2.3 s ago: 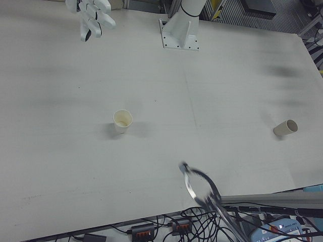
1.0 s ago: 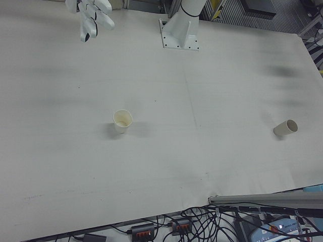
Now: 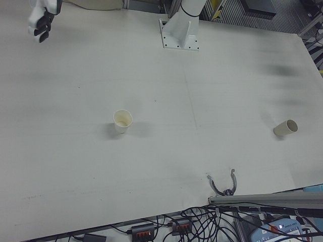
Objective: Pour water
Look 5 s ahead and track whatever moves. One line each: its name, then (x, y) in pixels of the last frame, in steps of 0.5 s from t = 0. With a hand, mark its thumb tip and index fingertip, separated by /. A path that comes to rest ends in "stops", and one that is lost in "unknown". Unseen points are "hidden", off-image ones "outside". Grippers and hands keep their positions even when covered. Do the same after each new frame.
left robot hand: (59, 8)/(35, 32) (78, 13)/(18, 42) (97, 19)/(1, 51) (101, 19)/(2, 56) (104, 19)/(4, 61) (106, 20)/(6, 64) (107, 21)/(8, 65) (109, 21)/(10, 65) (110, 21)/(11, 66) (111, 21)/(13, 66) (112, 22)/(14, 67)
right robot hand: outside outside outside outside outside (298, 105)/(319, 137) (290, 110)/(314, 142) (289, 112)/(311, 143) (287, 113)/(308, 142) (285, 113)/(304, 142) (283, 114)/(301, 142)

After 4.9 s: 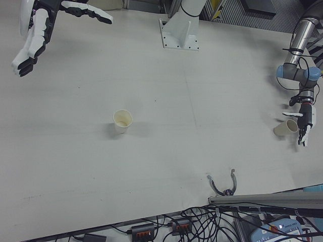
beige paper cup: (286, 128) (286, 128) (286, 128) (286, 128) (286, 128) (287, 128) (288, 128) (290, 129) (293, 129) (298, 129) (301, 125)
left robot hand: (112, 22)/(14, 67) (111, 22)/(13, 67) (111, 22)/(12, 68) (110, 21)/(11, 68) (110, 20)/(10, 68) (109, 20)/(9, 68) (109, 19)/(8, 68) (109, 19)/(8, 68) (109, 19)/(8, 68) (109, 23)/(9, 72) (104, 55)/(20, 103)
right robot hand: (283, 113)/(301, 142) (282, 114)/(299, 141) (282, 115)/(297, 141) (280, 115)/(293, 140) (275, 115)/(286, 139) (275, 117)/(285, 138) (278, 120)/(286, 137) (280, 124)/(287, 136) (285, 125)/(292, 136) (290, 124)/(297, 136) (293, 120)/(300, 132)

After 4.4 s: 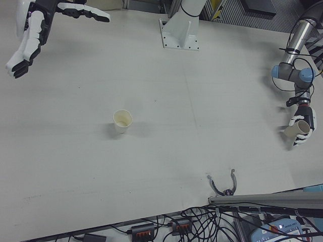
beige paper cup: (297, 129) (300, 126) (304, 122) (306, 119) (307, 117) (307, 117) (307, 116) (308, 116) (308, 116) stops
left robot hand: (110, 20)/(8, 69) (104, 51)/(19, 100) (99, 83)/(29, 130) (99, 105)/(44, 149) (113, 98)/(67, 135) (118, 99)/(80, 134) (118, 104)/(87, 139) (119, 107)/(90, 141) (122, 109)/(94, 143) (127, 109)/(101, 143) (131, 109)/(105, 142)
right robot hand: (290, 125)/(297, 136) (293, 121)/(300, 132) (296, 117)/(303, 129) (299, 114)/(306, 126) (300, 113)/(307, 124) (300, 112)/(308, 123) (300, 112)/(307, 122) (300, 112)/(308, 122) (301, 112)/(309, 122) stops

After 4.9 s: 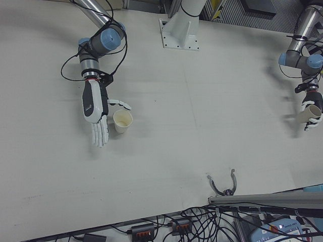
left robot hand: (131, 109)/(106, 143) (129, 108)/(101, 142) (126, 108)/(97, 141) (124, 107)/(93, 140) (128, 109)/(98, 139) (131, 110)/(103, 139) (133, 107)/(105, 136) (134, 105)/(106, 134) (132, 106)/(104, 135) (130, 106)/(101, 136) (129, 108)/(99, 137)

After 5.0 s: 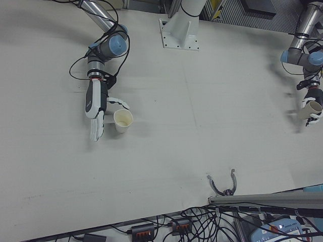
white paper cup: (123, 121) (124, 121) (124, 122) (124, 122) (125, 122) (127, 121) (128, 119) (131, 116) (134, 113) (138, 108) (142, 102)
beige paper cup: (310, 110) (309, 111) (309, 111) (309, 111) (309, 111) (309, 111) (309, 110) (309, 110) (308, 109) (302, 110) (285, 111)
left robot hand: (129, 108)/(99, 137) (130, 110)/(101, 139) (130, 112)/(102, 141) (133, 114)/(106, 142) (137, 115)/(112, 142) (139, 115)/(116, 142) (139, 115)/(128, 130) (143, 113)/(132, 127) (147, 110)/(135, 124) (152, 107)/(139, 120) (158, 101)/(144, 112)
right robot hand: (302, 107)/(310, 115) (302, 107)/(310, 116) (301, 107)/(310, 116) (301, 107)/(309, 116) (301, 107)/(309, 116) (301, 107)/(309, 116) (302, 107)/(310, 116) (301, 106)/(309, 115) (301, 105)/(309, 114) (295, 104)/(302, 114) (278, 105)/(283, 115)

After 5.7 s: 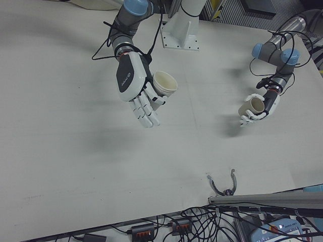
white paper cup: (161, 89) (173, 83) (186, 77) (195, 72) (194, 73) (194, 74) (193, 72) (180, 67) (167, 63) (152, 64) (137, 65)
beige paper cup: (251, 107) (233, 99) (215, 92) (202, 86) (201, 86) (201, 86) (205, 87) (240, 102) (270, 114) (289, 118) (307, 123)
left robot hand: (170, 91)/(166, 99) (183, 79)/(184, 87) (196, 67)/(203, 75) (206, 59)/(216, 66) (205, 60)/(216, 67) (203, 61)/(216, 68) (203, 60)/(216, 67) (190, 60)/(196, 72) (177, 60)/(177, 75) (163, 63)/(161, 76) (148, 66)/(144, 77)
right robot hand: (245, 100)/(247, 112) (227, 92)/(228, 104) (209, 84)/(209, 96) (196, 79)/(195, 90) (195, 79)/(195, 91) (195, 79)/(194, 91) (199, 80)/(198, 92) (233, 95)/(234, 106) (263, 107)/(266, 119) (281, 113)/(287, 124) (300, 118)/(307, 129)

